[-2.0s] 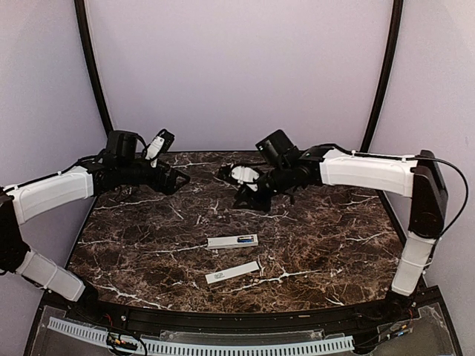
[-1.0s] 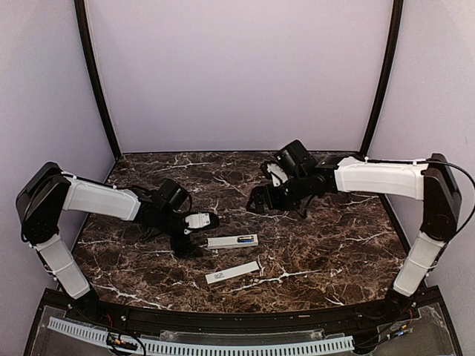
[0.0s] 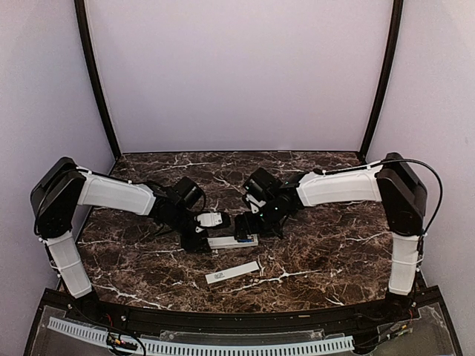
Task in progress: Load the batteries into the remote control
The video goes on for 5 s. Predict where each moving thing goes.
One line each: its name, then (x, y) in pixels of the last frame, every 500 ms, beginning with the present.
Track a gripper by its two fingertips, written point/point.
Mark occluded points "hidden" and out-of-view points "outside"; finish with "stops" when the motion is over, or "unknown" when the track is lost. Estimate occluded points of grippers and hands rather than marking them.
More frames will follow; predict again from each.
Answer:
robot's left gripper: (207, 237)/(209, 252) (207, 237)/(210, 251) (208, 237)/(210, 251) (208, 237)/(210, 251) (208, 237)/(211, 251) (208, 237)/(211, 251) (208, 237)/(211, 251) (206, 216)/(212, 233) (173, 185)/(190, 196) (198, 215)/(204, 231) (209, 267)/(209, 276)
robot's right gripper: (235, 238)/(259, 235) (238, 238)/(259, 236) (240, 239)/(257, 237) (241, 239)/(260, 236) (241, 238)/(264, 232) (246, 231)/(246, 231) (247, 238)/(247, 238) (233, 231)/(243, 226) (233, 267)/(236, 248) (243, 260)/(250, 251) (252, 260)/(261, 259)

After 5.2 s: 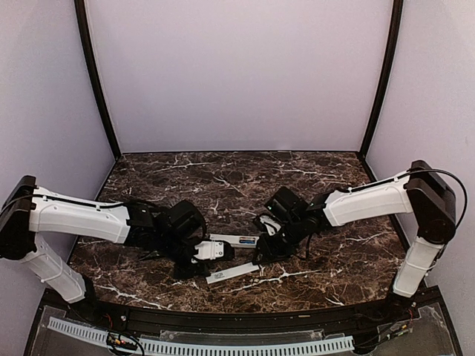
white battery cover: (232, 272) (233, 271) (233, 270) (233, 269) (233, 268) (234, 250) (236, 215) (234, 207) (243, 195) (267, 186) (264, 205)
robot's left gripper: (209, 270)/(209, 276) (211, 275)/(210, 279) (210, 279)/(209, 282) (210, 279)/(210, 282) (210, 279)/(209, 282) (209, 265)/(209, 277) (211, 199)/(215, 231) (222, 206)/(223, 221) (211, 182)/(217, 217) (201, 170)/(212, 203) (207, 213)/(211, 243)
robot's right gripper: (254, 262)/(262, 262) (252, 261)/(260, 261) (252, 263)/(261, 263) (253, 262)/(260, 264) (246, 262)/(248, 263) (247, 256)/(247, 256) (255, 209)/(255, 209) (254, 209)/(254, 208) (257, 187)/(257, 186) (288, 181)/(288, 181) (281, 201)/(282, 202)

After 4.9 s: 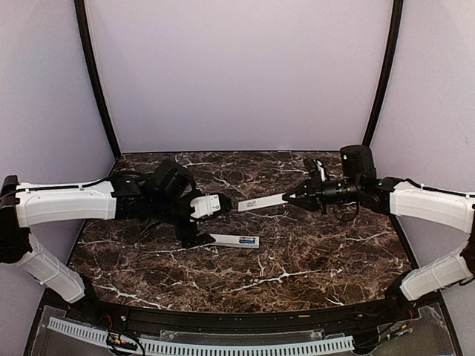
white battery cover: (266, 201) (254, 222) (248, 228) (245, 232) (241, 233) stops
robot's left gripper: (208, 209)/(213, 240) (208, 230)/(209, 253) (214, 232)/(215, 248) (218, 240)/(219, 250) (217, 232)/(219, 250) (230, 227)/(232, 244) (232, 230)/(234, 243) (231, 234)/(232, 243) (231, 234)/(233, 241) (233, 235)/(233, 239) (230, 227)/(231, 245)
robot's right gripper: (284, 198)/(284, 199) (270, 219)/(271, 219) (263, 225)/(264, 226) (262, 228)/(262, 228) (257, 224)/(257, 224) (254, 229)/(255, 230) (254, 229)/(254, 230) (254, 231)/(254, 232) (254, 230)/(255, 233) (256, 229)/(256, 230) (256, 228)/(256, 229)

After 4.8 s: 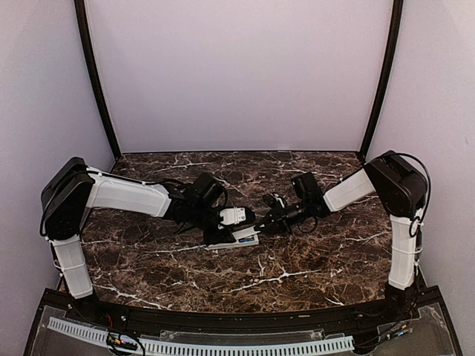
robot's left gripper: (233, 232)/(234, 242) (225, 227)/(227, 248) (226, 234)/(228, 252) (225, 236)/(228, 252) (225, 240)/(227, 250) (224, 239)/(226, 248) (225, 240)/(226, 249) stops

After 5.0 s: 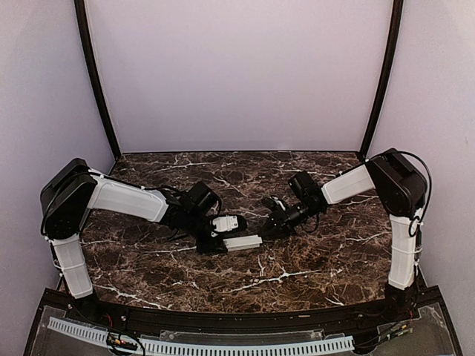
robot's left gripper: (225, 243)/(226, 252) (225, 242)/(226, 252) (225, 241)/(226, 254) (225, 227)/(228, 245) (202, 230)/(209, 237) (204, 236)/(209, 240) (210, 241)/(213, 245) (213, 240)/(216, 244) (199, 242)/(203, 244) (199, 251)/(202, 253) (201, 252)/(204, 254)
robot's right gripper: (259, 235)/(261, 237) (260, 236)/(261, 238) (260, 235)/(262, 237) (263, 228)/(266, 229) (244, 232)/(244, 232) (242, 233)/(242, 233) (244, 239)/(244, 239) (244, 234)/(245, 234) (273, 226)/(273, 226) (273, 236)/(273, 236) (269, 239)/(269, 239)

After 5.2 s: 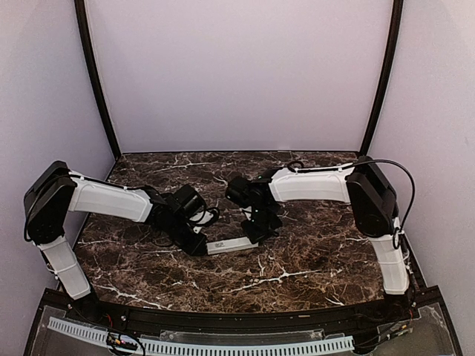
white remote control: (232, 246) (232, 247) (232, 247) (232, 247) (232, 246) (232, 246) (235, 202) (230, 174) (225, 166) (223, 162) (223, 160)
white battery cover: (232, 243) (231, 245) (231, 245) (231, 244) (231, 244) (232, 245) (235, 201) (231, 173) (226, 165) (224, 161) (223, 160)
robot's left gripper: (202, 252)/(205, 254) (202, 252)/(205, 254) (178, 216)/(191, 221) (156, 188)/(177, 193) (157, 188)/(178, 194) (160, 189)/(181, 195) (165, 182)/(182, 188) (204, 168)/(214, 182) (218, 164)/(224, 176) (224, 165)/(227, 172) (227, 168)/(228, 172)
robot's right gripper: (260, 241)/(260, 241) (261, 240)/(261, 240) (229, 230)/(238, 212) (212, 263)/(212, 244) (214, 260)/(213, 252) (212, 257)/(213, 249) (212, 194)/(215, 189) (209, 156)/(212, 153) (207, 144)/(210, 142) (206, 140)/(208, 138) (206, 139)/(207, 137)

